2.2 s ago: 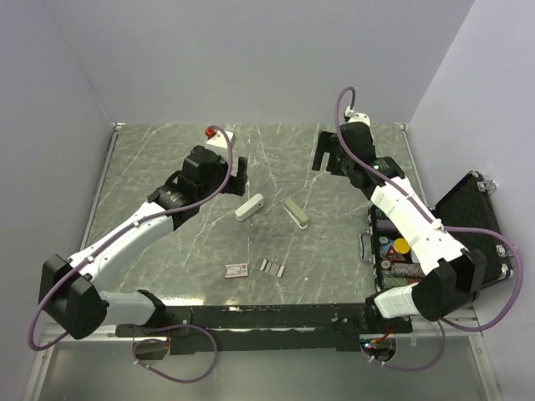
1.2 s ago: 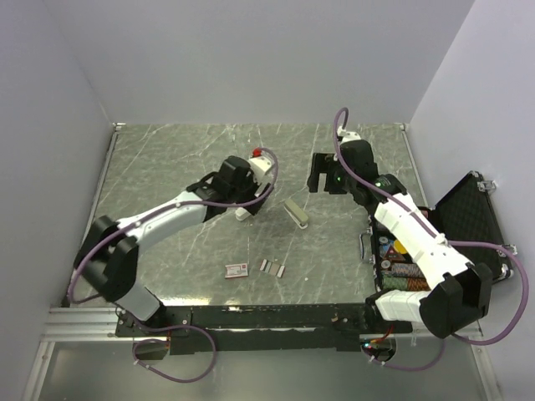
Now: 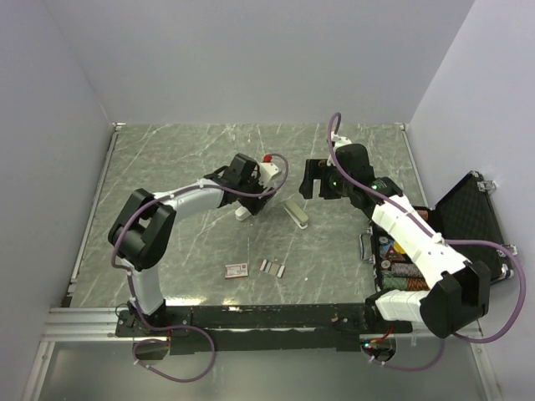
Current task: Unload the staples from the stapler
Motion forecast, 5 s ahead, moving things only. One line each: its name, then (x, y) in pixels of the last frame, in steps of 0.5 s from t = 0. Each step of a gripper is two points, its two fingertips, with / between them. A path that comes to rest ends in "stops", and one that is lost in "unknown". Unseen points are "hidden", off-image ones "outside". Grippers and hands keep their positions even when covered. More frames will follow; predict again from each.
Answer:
white stapler: (249, 206) (249, 206) (249, 206) (253, 206) (261, 209) (258, 222) (257, 224) stops
robot's left gripper: (249, 193)/(262, 208) (250, 196)/(261, 209) (251, 201)/(256, 207) (254, 196)/(260, 202) (266, 208)/(269, 214) (266, 217)/(267, 223) (265, 220)/(266, 226) stops
robot's right gripper: (300, 189)/(326, 188) (299, 190)/(324, 189) (298, 190)/(324, 189) (296, 192)/(321, 190) (296, 200)/(305, 196) (282, 211)/(282, 211) (273, 219)/(273, 219) (272, 216)/(272, 216) (272, 217)/(272, 217) (279, 213)/(279, 213) (275, 218)/(275, 218)

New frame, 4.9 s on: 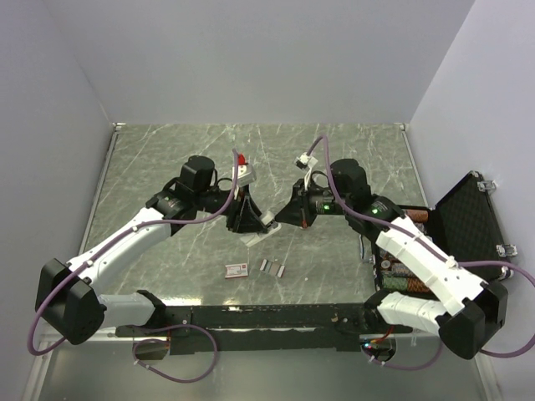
white stapler: (257, 227) (256, 230) (255, 221) (253, 204) (248, 193) (244, 187) (243, 188) (243, 189) (243, 194) (242, 201) (242, 206)
robot's left gripper: (266, 223)/(267, 230) (265, 224)/(266, 231) (268, 213)/(269, 220) (265, 198)/(268, 205) (253, 181)/(260, 184) (247, 180)/(255, 182) (248, 182)/(255, 183) (247, 176)/(254, 177) (245, 180)/(253, 180) (247, 181)/(254, 181) (248, 184)/(256, 184)
robot's right gripper: (275, 218)/(275, 218) (273, 224)/(273, 224) (272, 241)/(272, 241) (280, 221)/(280, 221) (270, 192)/(270, 192) (262, 186)/(262, 186) (254, 185)/(254, 185) (248, 189)/(248, 189) (243, 197)/(243, 197) (241, 204)/(241, 204) (243, 209)/(243, 209)

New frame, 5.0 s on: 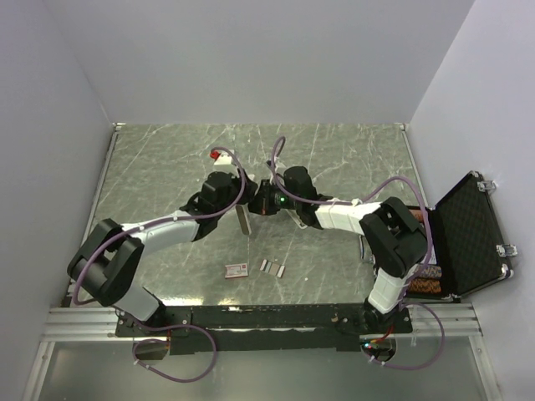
white stapler: (242, 206) (243, 208) (244, 208) (246, 206) (246, 207) (245, 206) (243, 200) (238, 188) (234, 177) (232, 170) (231, 175)
robot's left gripper: (248, 184)/(256, 184) (247, 187)/(255, 188) (251, 188)/(259, 189) (256, 193)/(264, 194) (259, 195)/(266, 195) (257, 192)/(264, 193) (251, 182)/(259, 183) (240, 161)/(249, 161) (236, 159)/(244, 158) (232, 161)/(241, 161) (233, 174)/(242, 174)
robot's right gripper: (243, 209)/(243, 209) (245, 211)/(245, 211) (245, 214)/(245, 214) (245, 219)/(245, 219) (247, 220)/(247, 220) (246, 219)/(246, 219) (254, 212)/(254, 212) (245, 221)/(245, 221) (229, 219)/(229, 219) (237, 200)/(237, 200) (265, 180)/(265, 180)

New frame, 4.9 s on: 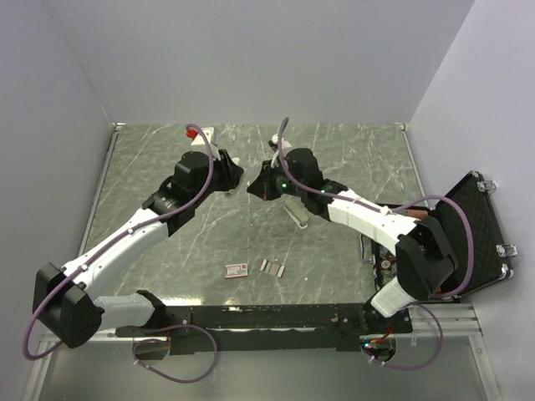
white stapler: (232, 175) (228, 174) (217, 159) (215, 165) (215, 174) stops
robot's left gripper: (233, 170)/(241, 170) (233, 177)/(242, 176) (213, 161)/(221, 160) (212, 162)/(220, 162) (210, 175)/(222, 174) (207, 163)/(221, 161) (256, 155)/(267, 158) (289, 184)/(293, 186) (298, 199)/(301, 201) (285, 215)/(290, 217) (275, 203)/(285, 207)
robot's right gripper: (248, 189)/(248, 189) (280, 187)/(280, 187) (283, 202)/(283, 202) (283, 203)/(283, 203) (282, 203)/(282, 203) (281, 206)/(288, 204) (294, 213)/(294, 213) (296, 231)/(296, 231) (297, 228)/(297, 228) (306, 213)/(306, 213) (308, 210)/(310, 210)

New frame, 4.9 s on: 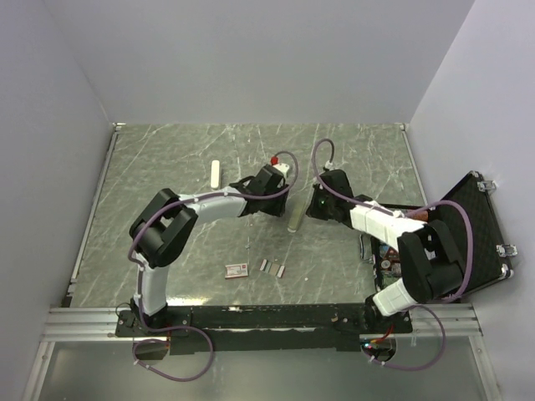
olive-green and white stapler: (298, 214) (298, 214) (298, 214) (298, 214) (297, 214) (291, 217) (282, 211) (272, 207) (269, 220) (267, 230) (267, 232)
robot's left gripper: (275, 208)/(284, 211) (284, 197)/(300, 204) (294, 207)/(310, 216) (292, 207)/(308, 216) (294, 210)/(307, 218) (296, 210)/(301, 213) (288, 207)/(295, 211) (275, 205)/(280, 210) (273, 214)/(276, 219) (274, 227)/(275, 232) (275, 229)/(275, 234)
robot's right gripper: (308, 212)/(308, 212) (312, 198)/(327, 201) (321, 200)/(340, 204) (322, 201)/(342, 205) (320, 206)/(341, 210) (319, 207)/(339, 211) (317, 209)/(336, 211) (304, 217)/(319, 213) (292, 221)/(300, 212) (285, 224)/(289, 214) (279, 231)/(280, 224)

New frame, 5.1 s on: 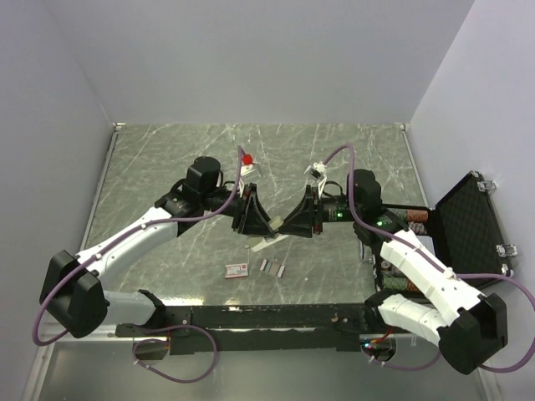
olive-green and white stapler: (267, 232) (264, 238) (261, 226) (260, 213) (257, 163) (256, 156) (264, 181) (265, 195) (265, 206) (263, 206) (258, 199)
robot's left gripper: (274, 229)/(274, 234) (272, 232)/(272, 237) (271, 221)/(273, 225) (269, 202)/(273, 205) (260, 152)/(265, 154) (256, 142)/(262, 144) (270, 167)/(274, 171) (273, 190)/(275, 196) (275, 196)/(277, 202) (272, 199)/(274, 204) (271, 179)/(274, 184)
robot's right gripper: (278, 229)/(279, 225) (276, 234)/(277, 232) (274, 228)/(274, 226) (269, 212)/(270, 210) (254, 248)/(254, 247) (256, 251)/(256, 251) (281, 201)/(281, 201) (287, 198)/(287, 198) (284, 199)/(284, 199) (280, 206)/(280, 206) (268, 228)/(268, 228)

